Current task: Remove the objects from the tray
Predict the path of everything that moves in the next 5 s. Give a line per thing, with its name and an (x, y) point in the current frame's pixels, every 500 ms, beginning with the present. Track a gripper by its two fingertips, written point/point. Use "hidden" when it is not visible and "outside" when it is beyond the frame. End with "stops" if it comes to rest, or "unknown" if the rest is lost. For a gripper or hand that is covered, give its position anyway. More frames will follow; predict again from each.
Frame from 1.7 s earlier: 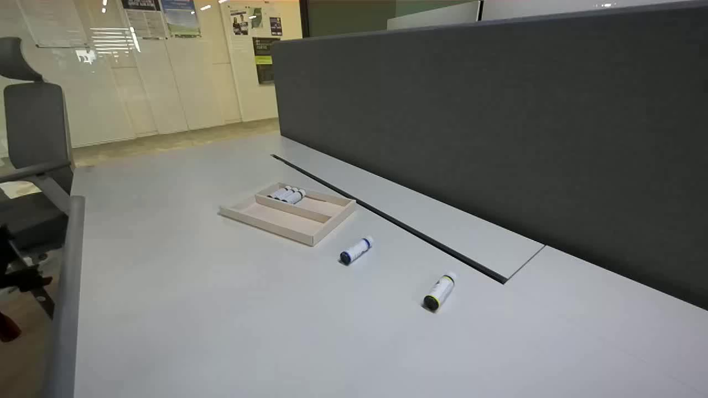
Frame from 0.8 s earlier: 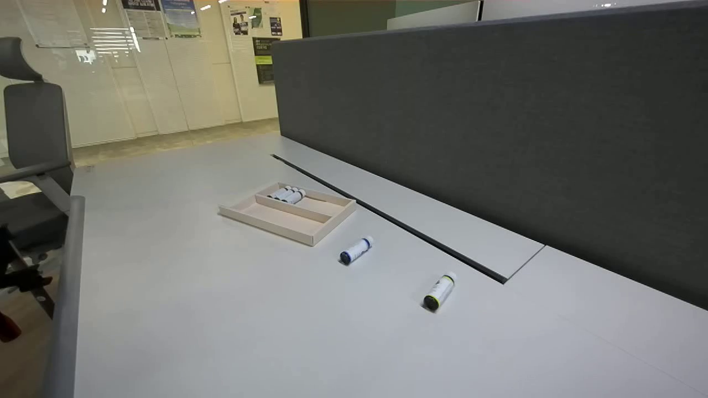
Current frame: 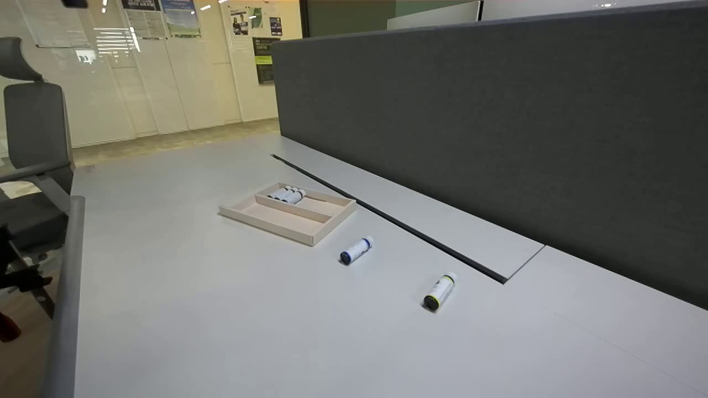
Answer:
gripper: outside/(78, 2) (256, 21)/(222, 33) (283, 66)/(250, 68) (285, 61)/(251, 63) (279, 84)/(246, 82) (283, 133)/(252, 127) (303, 162)/(275, 158) (313, 187)/(285, 183) (314, 188)/(286, 183) (314, 199)/(286, 194) (318, 205)/(290, 201)

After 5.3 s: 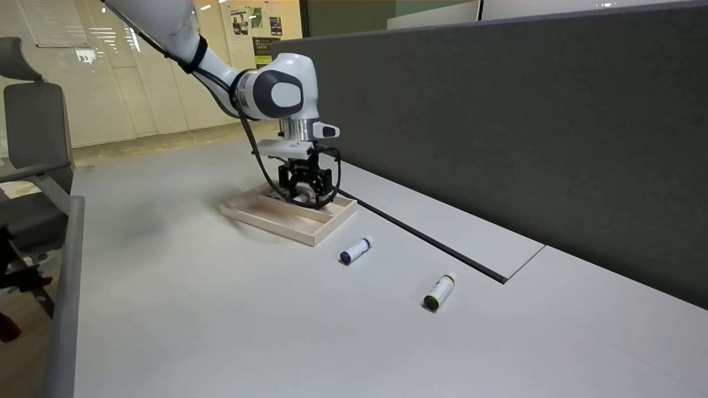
white tube with black bands: (303, 199) (311, 198) (322, 205) (337, 215) (357, 256) (363, 263) (368, 267) (372, 269) stops
white tube with blue bands: (356, 250) (356, 250) (356, 250) (357, 251) (376, 270) (409, 295) (425, 307) (431, 311) stops
white tube with yellow bands: (440, 291) (440, 291) (440, 291) (440, 291) (440, 291) (447, 294) (459, 300) (473, 306) (481, 311) stops
gripper: (319, 208)/(296, 204) (319, 207)/(311, 206) (328, 210)/(319, 208) (344, 220)/(335, 217) (367, 262)/(357, 257) (379, 270)/(365, 263) (387, 253)/(353, 240) (355, 190)/(322, 182) (310, 197)/(281, 188) (310, 206)/(281, 197) (315, 204)/(286, 195)

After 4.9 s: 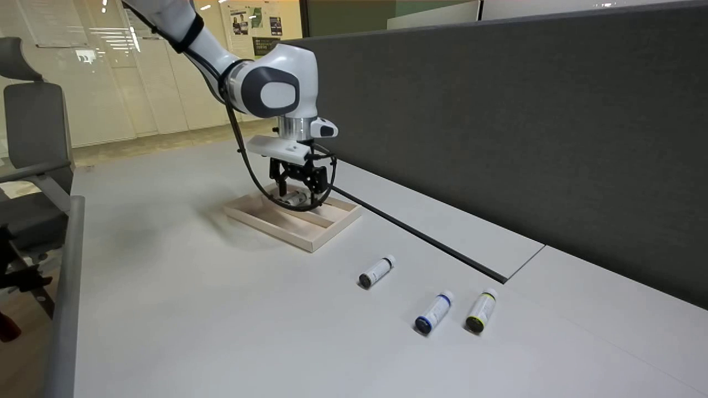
white tube with black bands: (376, 272) (376, 272) (376, 272) (376, 272) (376, 272) (376, 272) (376, 272) (380, 273) (385, 276) (392, 278) (408, 284)
white tube with green bands: (298, 200) (299, 200) (303, 201) (307, 203) (316, 203) (328, 208) (347, 238) (355, 254) (357, 263) (360, 272) (360, 272)
gripper: (313, 205)/(284, 196) (317, 205)/(288, 197) (317, 212)/(292, 205) (315, 212)/(304, 209) (320, 212)/(311, 209) (333, 211)/(324, 208) (352, 249)/(342, 244) (364, 273)/(354, 267) (364, 278)/(354, 272) (373, 266)/(346, 251) (358, 201)/(326, 193)

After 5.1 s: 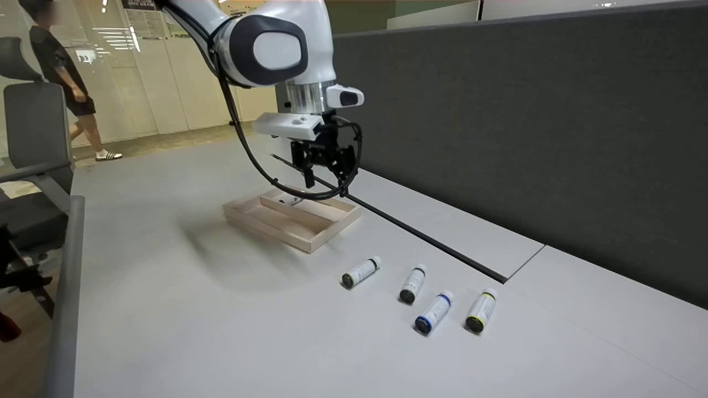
white tube with black bands: (413, 285) (427, 289) stops
white tube with dark bands: (291, 199) (291, 199) (295, 199) (302, 197) (319, 192) (342, 218) (359, 247) (377, 276) (385, 293) (386, 299) (387, 305)
gripper: (344, 195)/(313, 187) (310, 198)/(281, 191) (305, 208)/(289, 203) (307, 205)/(299, 202) (326, 191)/(317, 189) (354, 225)/(345, 222) (381, 254)/(370, 250) (393, 279)/(380, 274) (396, 311)/(383, 304) (405, 317)/(376, 299) (428, 260)/(381, 241)

